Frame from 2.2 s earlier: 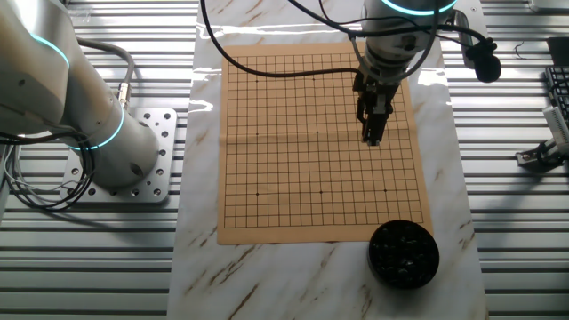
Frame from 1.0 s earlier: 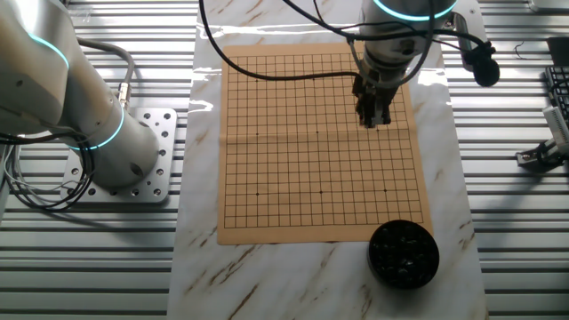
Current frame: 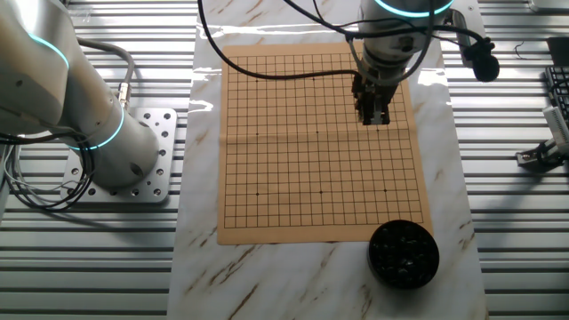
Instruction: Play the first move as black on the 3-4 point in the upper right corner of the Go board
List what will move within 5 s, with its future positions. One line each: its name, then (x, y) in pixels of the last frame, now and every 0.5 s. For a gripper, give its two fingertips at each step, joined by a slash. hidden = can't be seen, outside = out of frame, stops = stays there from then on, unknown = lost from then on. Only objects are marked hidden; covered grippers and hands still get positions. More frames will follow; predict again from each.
gripper: (362, 117)/(362, 117) (362, 118)/(362, 118) (362, 118)/(362, 118) (362, 120)/(362, 120) (363, 145)/(363, 145) (362, 177)/(362, 177) (384, 196)/(384, 196) (392, 207)/(392, 207) (388, 225)/(388, 225) (397, 226)/(397, 226) (397, 227)/(397, 227)

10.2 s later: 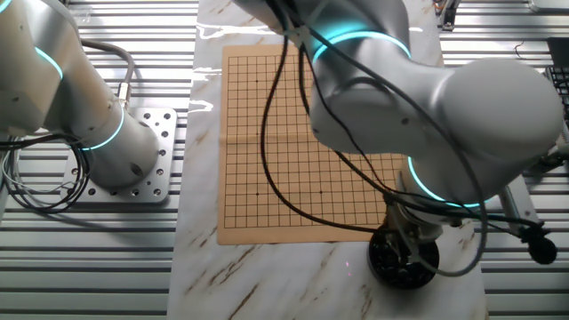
gripper: (394, 239)/(394, 239) (401, 246)/(401, 246) (406, 250)/(406, 250) (409, 249)/(409, 249) (413, 253)/(413, 253) (414, 252)/(414, 252) (416, 251)/(416, 251) (416, 250)/(416, 250) (416, 249)/(416, 252) (413, 244)/(416, 259) (413, 248)/(415, 258)

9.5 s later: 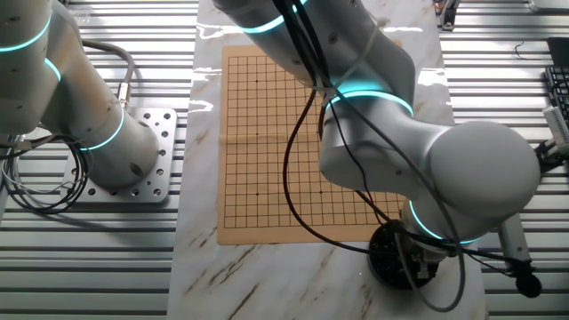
gripper: (408, 253)/(408, 255) (408, 253)/(408, 255) (408, 252)/(409, 254) (408, 249)/(408, 250) (405, 244)/(405, 246) (411, 235)/(411, 237) (415, 225)/(415, 226) (414, 214)/(414, 216) (414, 205)/(414, 207) (410, 197)/(410, 198) (410, 193)/(410, 195)

